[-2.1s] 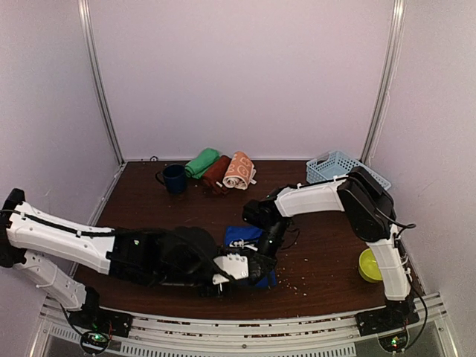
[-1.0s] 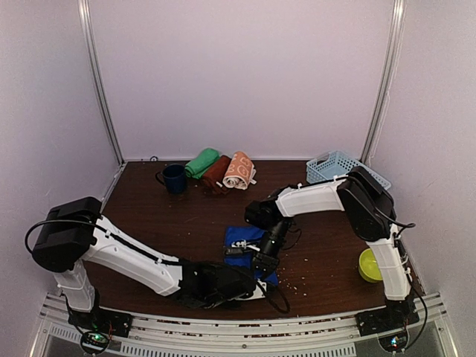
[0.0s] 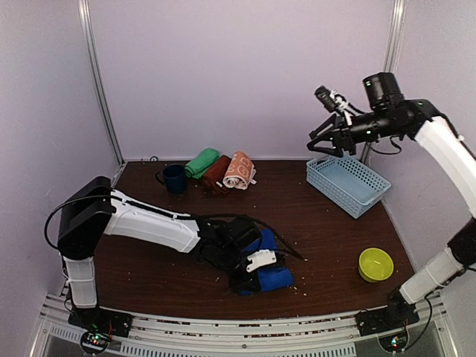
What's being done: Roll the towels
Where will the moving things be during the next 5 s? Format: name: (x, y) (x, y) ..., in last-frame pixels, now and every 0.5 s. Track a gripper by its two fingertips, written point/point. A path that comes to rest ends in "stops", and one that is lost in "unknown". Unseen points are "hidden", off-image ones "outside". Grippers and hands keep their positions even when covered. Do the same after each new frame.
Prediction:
left gripper: (250, 292)/(254, 285) (259, 289)/(262, 284) (260, 289)/(263, 284) (246, 273)/(255, 257) (228, 253)/(243, 222) (221, 247)/(238, 210) (232, 262)/(243, 236) (244, 278)/(247, 262) (248, 284)/(248, 273) (247, 283)/(248, 273) (252, 285)/(254, 276)
right gripper: (307, 147)/(309, 135) (298, 254)/(290, 238) (279, 292)/(273, 279) (271, 286)/(268, 278) (263, 279)/(265, 276) (259, 273)/(264, 274) (261, 270)/(266, 272) (262, 268)/(269, 269) (263, 266)/(270, 268) (265, 261)/(271, 263) (287, 205)/(290, 202)

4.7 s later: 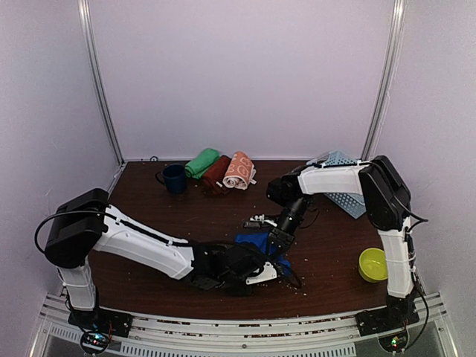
blue towel: (261, 258) (270, 263) stops
left gripper: (248, 283)/(248, 274) (256, 286)/(259, 278) (260, 284)/(264, 277) (264, 282)/(268, 277) (251, 269)/(255, 245) (232, 252)/(236, 201) (241, 256)/(248, 214) (248, 273)/(253, 251) (251, 283)/(251, 272) (251, 284)/(252, 274) (251, 287)/(254, 277)
right gripper: (266, 257)/(271, 260) (305, 160)/(306, 153) (299, 218)/(296, 208) (292, 276)/(286, 263) (283, 284)/(279, 273) (277, 278)/(277, 270) (271, 270)/(275, 269) (271, 266)/(276, 267) (270, 263)/(276, 265) (280, 258)/(284, 259) (285, 255)/(290, 256)

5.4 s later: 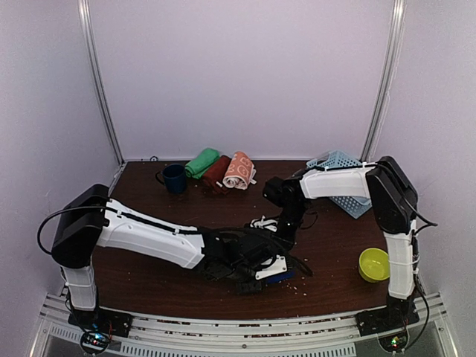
blue towel: (268, 265) (270, 267) (272, 269) (272, 270) (269, 269) (267, 280) (268, 276) (268, 275) (269, 274) (270, 271) (278, 261)
left gripper: (251, 290)/(255, 281) (257, 284)/(261, 277) (263, 277)/(267, 272) (263, 273)/(268, 268) (255, 268)/(261, 263) (245, 247)/(257, 211) (263, 280)/(269, 258) (257, 284)/(262, 266) (252, 287)/(256, 273) (250, 288)/(252, 277) (258, 276)/(261, 267)
right gripper: (275, 260)/(282, 260) (284, 271)/(284, 265) (292, 282)/(287, 270) (289, 287)/(282, 272) (279, 286)/(275, 271) (273, 284)/(272, 274) (270, 279)/(269, 272) (271, 277)/(270, 269) (272, 274)/(272, 267) (278, 264)/(279, 256) (314, 210)/(317, 194)

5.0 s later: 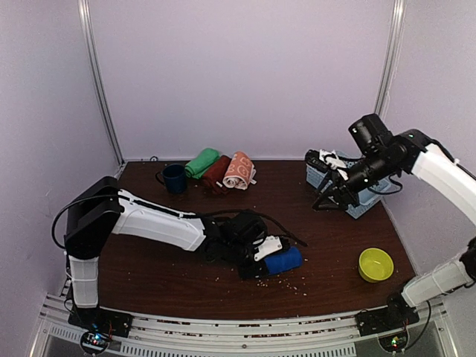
blue towel: (277, 262) (282, 258) (281, 257) (280, 257) (277, 257) (268, 252) (259, 245) (287, 214) (320, 188) (359, 176) (362, 190)
left gripper: (257, 277)/(260, 267) (265, 271)/(273, 266) (265, 270)/(271, 266) (263, 269)/(270, 264) (260, 267)/(267, 262) (244, 262)/(251, 257) (205, 234)/(212, 230) stops
right gripper: (313, 208)/(316, 193) (324, 236)/(322, 220) (312, 279)/(304, 260) (290, 278)/(284, 258) (284, 278)/(278, 257) (272, 271)/(266, 251) (268, 260)/(263, 242) (297, 224)/(293, 210) (328, 194)/(326, 183) (361, 183)/(359, 174) (361, 198)/(359, 188)

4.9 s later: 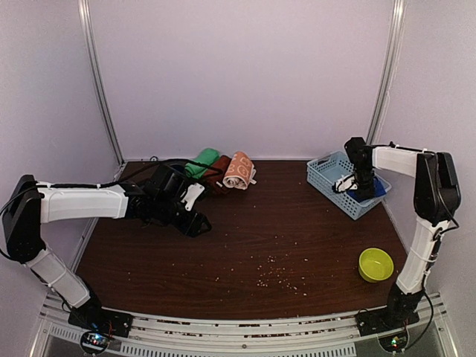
blue towel: (366, 190) (335, 184) (335, 177) (332, 177) (331, 174) stops
light blue plastic basket: (348, 184) (339, 194) (339, 194) (337, 193) (335, 190) stops
left gripper: (204, 233)/(211, 228) (205, 233)/(212, 228) (205, 236)/(213, 231) (205, 239)/(213, 234) (205, 240)/(213, 236) (206, 239)/(213, 235) (206, 238)/(213, 234) (207, 228)/(215, 222) (215, 197)/(224, 188) (225, 180)/(233, 171) (225, 179)/(230, 173)
right gripper: (364, 199)/(362, 189) (338, 189)/(337, 179) (339, 183)/(339, 174) (337, 185)/(337, 175) (335, 184)/(335, 172) (336, 175)/(340, 169) (338, 164)/(346, 164) (340, 150)/(354, 159) (331, 183)/(345, 187) (318, 221)/(326, 204) (318, 221)/(325, 204)

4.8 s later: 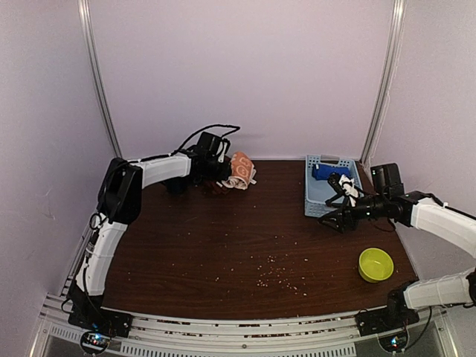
orange bunny-print towel: (239, 172) (245, 171) (255, 172) (249, 229) (246, 246) (246, 247) (246, 247) (248, 248) (255, 248) (266, 248) (269, 248)
left gripper: (225, 181)/(231, 173) (226, 159)/(230, 154) (225, 113)/(232, 106) (236, 176)/(241, 171) (214, 205)/(222, 197) (193, 238)/(202, 232) (198, 259)/(205, 256) (203, 263)/(209, 260) (191, 250)/(199, 246) (176, 229)/(186, 224) (199, 248)/(207, 244)
right gripper: (318, 220)/(325, 204) (317, 221)/(325, 203) (315, 219)/(324, 203) (315, 212)/(322, 196) (305, 219)/(311, 202) (278, 225)/(281, 208) (261, 228)/(264, 216) (255, 232)/(258, 229) (279, 231)/(283, 233) (321, 228)/(325, 230) (330, 222)/(334, 225)

